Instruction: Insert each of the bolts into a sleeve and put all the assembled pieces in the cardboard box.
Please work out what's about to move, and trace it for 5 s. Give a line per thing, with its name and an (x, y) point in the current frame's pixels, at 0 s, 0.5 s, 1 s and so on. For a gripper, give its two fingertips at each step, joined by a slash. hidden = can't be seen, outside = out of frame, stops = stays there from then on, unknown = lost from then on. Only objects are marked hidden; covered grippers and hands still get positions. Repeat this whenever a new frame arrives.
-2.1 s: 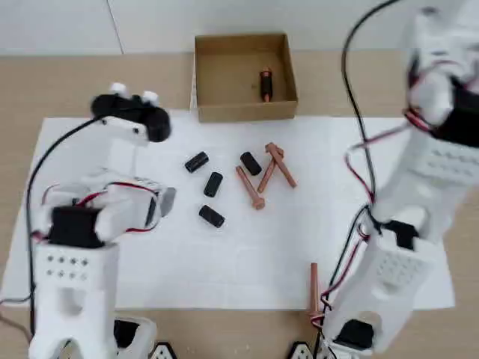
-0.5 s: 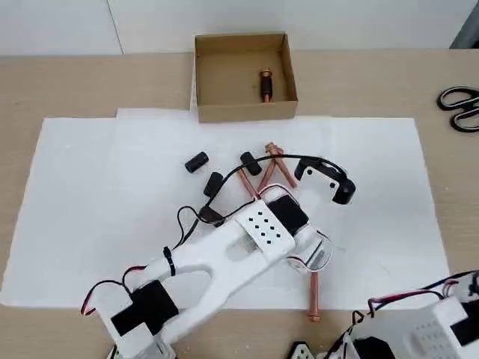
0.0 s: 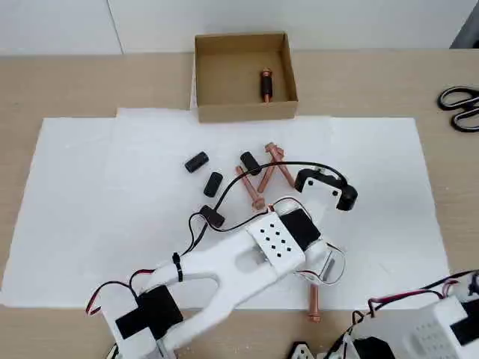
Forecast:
copper bolt: (314, 292) (313, 292) (299, 290) (296, 274) (272, 203) (272, 215) (273, 235) stops
left gripper: (301, 266)/(317, 277) (296, 275)/(314, 286) (294, 275)/(306, 282) (299, 262)/(307, 268) (271, 195)/(278, 203) (268, 209)/(269, 219) (268, 229)/(269, 239) (255, 206)/(278, 202) (242, 184)/(287, 166) (256, 213)/(301, 185) (261, 232)/(296, 211)

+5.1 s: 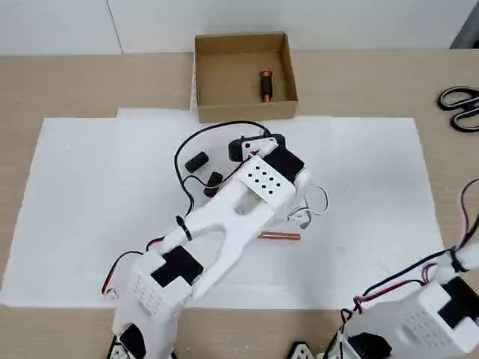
copper bolt: (273, 235) (273, 233) (273, 232) (273, 228) (273, 224) (258, 208) (233, 182) (219, 177) (212, 184) (215, 183) (217, 181)
black sleeve: hidden hidden (212, 216) (207, 215) (203, 214) stops
black sleeve: (213, 184) (213, 184) (213, 184) (205, 182) (196, 180) hidden hidden hidden hidden hidden hidden
copper bolt: hidden hidden (281, 165) hidden hidden hidden (274, 174) stops
assembled bolt and sleeve: (266, 85) (266, 85) (266, 85) (274, 86) (281, 87) stops
left gripper: (261, 236)/(295, 217) (259, 239)/(289, 220) (257, 242)/(284, 224) (262, 235)/(281, 225) (266, 228)/(279, 226) (253, 208)/(264, 211) (230, 179)/(240, 184) (218, 170)/(227, 177) (213, 177)/(222, 182) (215, 176)/(224, 182) (217, 176)/(226, 182)

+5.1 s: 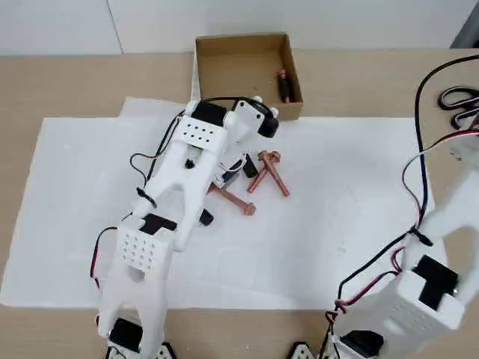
copper bolt: (218, 181) (207, 161) (161, 180) (151, 191) (153, 197) (151, 190) (133, 175) (100, 162) hidden hidden hidden
left gripper: (217, 176)/(226, 182) (205, 155)/(215, 161) (159, 172)/(169, 176) (150, 181)/(160, 185) (153, 185)/(163, 189) (150, 179)/(160, 182) (132, 164)/(143, 167) (80, 158)/(91, 159) (17, 202)/(28, 198) (17, 243)/(27, 236) (22, 252)/(33, 245)
right gripper: (467, 135)/(478, 142) (466, 133)/(477, 140) (421, 116)/(436, 123) (403, 111)/(419, 116) (394, 108)/(411, 114) (393, 108)/(410, 113) (337, 130)/(354, 131) (238, 180)/(255, 171) (210, 206)/(227, 195) (199, 214)/(216, 201) (193, 214)/(212, 199)

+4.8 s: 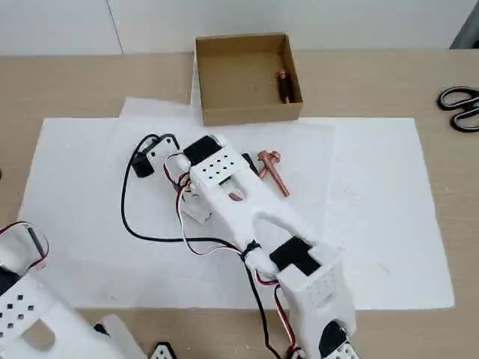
copper bolt: hidden hidden hidden hidden hidden hidden hidden hidden hidden (103, 204) (117, 185)
black sleeve: hidden (195, 210) hidden hidden hidden hidden (244, 130) (291, 152) (308, 175) (319, 196) (307, 187)
left gripper: (22, 252)/(33, 245) (22, 252)/(33, 245) (24, 252)/(34, 245) (25, 252)/(35, 245) (28, 250)/(38, 244) (38, 244)/(48, 239) (54, 236)/(65, 232) (72, 222)/(83, 219) (86, 205)/(99, 204) (98, 193)/(111, 193) (111, 172)/(125, 173)
right gripper: (197, 212)/(215, 199) (187, 215)/(209, 200) (188, 220)/(208, 202) (189, 220)/(207, 205) (190, 210)/(204, 200) (198, 172)/(212, 163) (238, 140)/(255, 131) (281, 160)/(301, 152) (298, 183)/(317, 177) (309, 203)/(328, 199) (297, 193)/(316, 188)

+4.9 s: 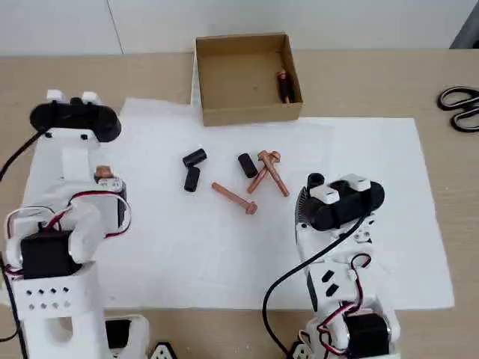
copper bolt: (103, 193) (172, 153) (189, 159) (205, 165) (217, 168) (222, 167) (222, 168) (223, 168) (223, 169) (223, 169) (223, 173)
black sleeve: (315, 185) (275, 196) (261, 200) (247, 204) (239, 206) (239, 206) (239, 207) (238, 209) (238, 209) (237, 212) (234, 215)
left gripper: (97, 181)/(111, 181) (166, 137)/(180, 140) (183, 144)/(197, 148) (199, 151)/(214, 155) (211, 155)/(226, 159) (216, 153)/(231, 158) (216, 154)/(231, 159) (217, 155)/(232, 159) (217, 155)/(232, 160) (217, 156)/(232, 160) (217, 159)/(232, 164)
right gripper: (305, 191)/(324, 186) (265, 203)/(284, 197) (251, 207)/(270, 200) (238, 211)/(256, 203) (230, 213)/(248, 205) (230, 213)/(249, 205) (230, 215)/(248, 206) (229, 216)/(247, 207) (229, 217)/(247, 208) (228, 219)/(245, 210) (226, 223)/(243, 212)

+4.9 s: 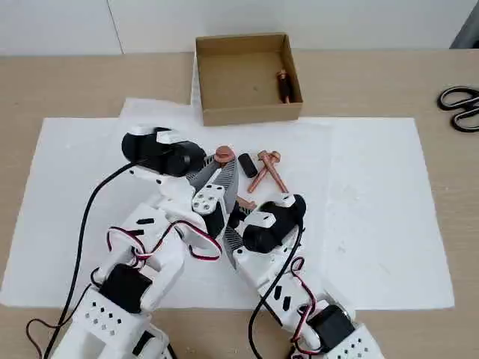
copper bolt: (223, 171) (224, 178) (223, 183) (223, 189) (223, 196) (223, 201) (223, 205) (226, 206) (229, 211) (262, 144) (295, 76)
left gripper: (217, 158)/(232, 162) (218, 165)/(233, 170) (216, 171)/(231, 176) (217, 178)/(232, 182) (217, 185)/(232, 190) (216, 191)/(231, 196) (216, 196)/(231, 200) (217, 197)/(233, 201) (216, 200)/(235, 205) (172, 202)/(189, 204) (128, 203)/(143, 204)
right gripper: (226, 223)/(243, 212) (226, 223)/(243, 212) (225, 224)/(242, 213) (225, 224)/(242, 213) (225, 224)/(242, 213) (225, 224)/(242, 213) (225, 224)/(242, 214) (226, 223)/(243, 213) (227, 222)/(244, 212) (257, 156)/(276, 148) (288, 89)/(308, 84)

